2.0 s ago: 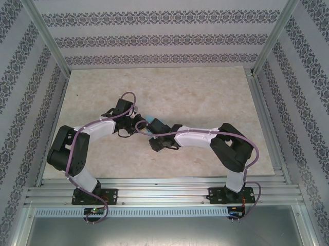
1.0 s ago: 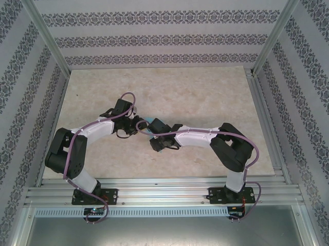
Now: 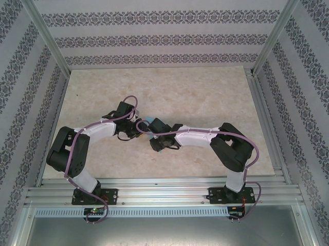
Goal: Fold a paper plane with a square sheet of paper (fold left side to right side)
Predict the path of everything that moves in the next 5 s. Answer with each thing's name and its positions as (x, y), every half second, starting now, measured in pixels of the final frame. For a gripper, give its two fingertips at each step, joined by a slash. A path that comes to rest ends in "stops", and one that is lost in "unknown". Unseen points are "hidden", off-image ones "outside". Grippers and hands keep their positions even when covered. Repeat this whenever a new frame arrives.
light blue paper sheet: (153, 132) (153, 132) (153, 134) (153, 134) (154, 135) (155, 137) (156, 138) (158, 138) (162, 137) (164, 136) (164, 136)
robot's left gripper: (147, 133)/(148, 132) (147, 132)/(147, 132) (149, 133)/(149, 133) (149, 132)/(149, 132) (147, 131)/(150, 129) (152, 115)/(154, 114) (160, 124)/(161, 123) (147, 118)/(150, 117) (159, 134)/(159, 134) (160, 138)/(161, 137) (161, 138)/(161, 137)
robot's right gripper: (154, 146)/(158, 144) (157, 147)/(162, 144) (150, 144)/(156, 140) (152, 144)/(158, 141) (156, 143)/(157, 143) (157, 145)/(158, 145) (158, 147)/(159, 146) (160, 146)/(161, 146) (163, 146)/(163, 146) (163, 145)/(165, 144) (160, 140)/(165, 139)

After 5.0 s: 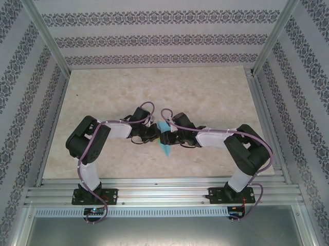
robot's left gripper: (161, 138)/(161, 137) (161, 137)/(161, 137) (161, 138)/(161, 137) (161, 137)/(161, 137) (161, 137)/(161, 137) (160, 138)/(161, 137) (162, 127)/(163, 127) (165, 133)/(166, 132) (168, 134)/(169, 134) (166, 135)/(167, 135) (165, 136)/(166, 136)
robot's right gripper: (160, 140)/(164, 140) (162, 139)/(163, 139) (166, 139)/(166, 139) (167, 139)/(167, 139) (168, 139)/(168, 139) (168, 140)/(168, 140) (168, 140)/(168, 140) (168, 140)/(168, 140) (168, 140)/(168, 140) (168, 140)/(168, 140) (170, 138)/(172, 138)

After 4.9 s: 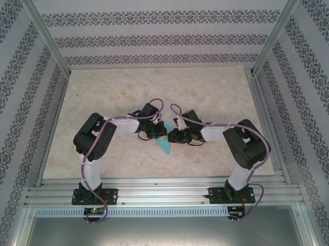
robot's left gripper: (165, 136)/(166, 136) (165, 136)/(166, 136) (166, 136)/(166, 136) (166, 136)/(166, 136) (166, 136)/(166, 136) (166, 136)/(166, 136) (166, 137)/(166, 137) (166, 137)/(166, 137) (166, 137)/(166, 137) (166, 137)/(166, 137) (159, 131)/(161, 130)
robot's right gripper: (168, 139)/(170, 140) (166, 140)/(168, 140) (163, 145)/(165, 146) (163, 147)/(164, 147) (163, 149)/(164, 150) (164, 151)/(165, 151) (164, 154)/(165, 154) (167, 159)/(168, 159) (171, 151)/(172, 151) (165, 152)/(166, 152) (165, 154)/(166, 154)

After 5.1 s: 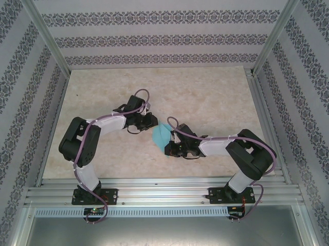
robot's left gripper: (156, 126)/(158, 125) (165, 138)/(165, 138) (168, 142)/(168, 142) (167, 140)/(167, 140) (161, 135)/(162, 135) (156, 124)/(157, 124) (148, 115)/(149, 114) (136, 115)/(141, 112) (152, 131)/(157, 128) (155, 128)/(159, 126) (157, 127)/(161, 125)
robot's right gripper: (165, 154)/(166, 154) (165, 154)/(166, 154) (165, 154)/(166, 154) (165, 154)/(166, 154) (164, 154)/(164, 154) (164, 154)/(164, 154) (163, 153)/(164, 154) (163, 144)/(168, 144) (184, 129)/(188, 131) (186, 133)/(189, 134) (184, 134)/(187, 135)

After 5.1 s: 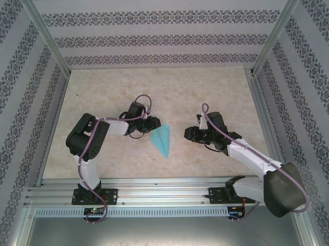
light blue paper sheet: (161, 138) (161, 138) (163, 125) (165, 100) (166, 102) (167, 104) (169, 109) (173, 118) (177, 127) (176, 131) (177, 131)
robot's left gripper: (157, 127)/(161, 125) (159, 125)/(160, 125) (162, 111)/(162, 111) (164, 87)/(164, 87) (165, 87)/(165, 87) (165, 88)/(165, 88) (143, 93)/(150, 89) (102, 113)/(115, 106) (98, 118)/(113, 111) (105, 122)/(119, 116) (143, 130)/(153, 126)
robot's right gripper: (184, 134)/(187, 135) (181, 134)/(184, 136) (175, 130)/(181, 133) (166, 125)/(171, 128) (166, 119)/(167, 121) (168, 118)/(168, 119) (173, 123)/(173, 123) (197, 128)/(197, 128) (183, 138)/(183, 137) (166, 146)/(176, 139) (188, 128)/(201, 128)

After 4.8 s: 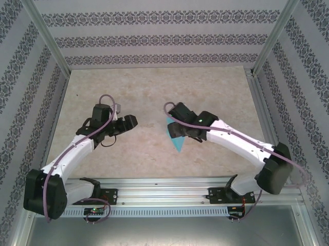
light blue paper sheet: (177, 131) (177, 131) (176, 132) (169, 132) (168, 133) (168, 134) (167, 136) (167, 138) stops
robot's left gripper: (127, 127)/(137, 122) (161, 127)/(170, 124) (172, 123)/(173, 123) (166, 121)/(166, 121) (166, 124)/(167, 124) (165, 124)/(165, 124) (161, 125)/(164, 125) (154, 134)/(162, 138) (162, 145)/(172, 152) (159, 145)/(168, 151) (161, 147)/(164, 149)
robot's right gripper: (172, 130)/(185, 126) (199, 129)/(210, 133) (197, 127)/(205, 131) (186, 125)/(190, 128) (174, 124)/(178, 126) (173, 123)/(175, 124) (174, 128)/(174, 128) (174, 131)/(174, 131) (173, 130)/(173, 130) stops

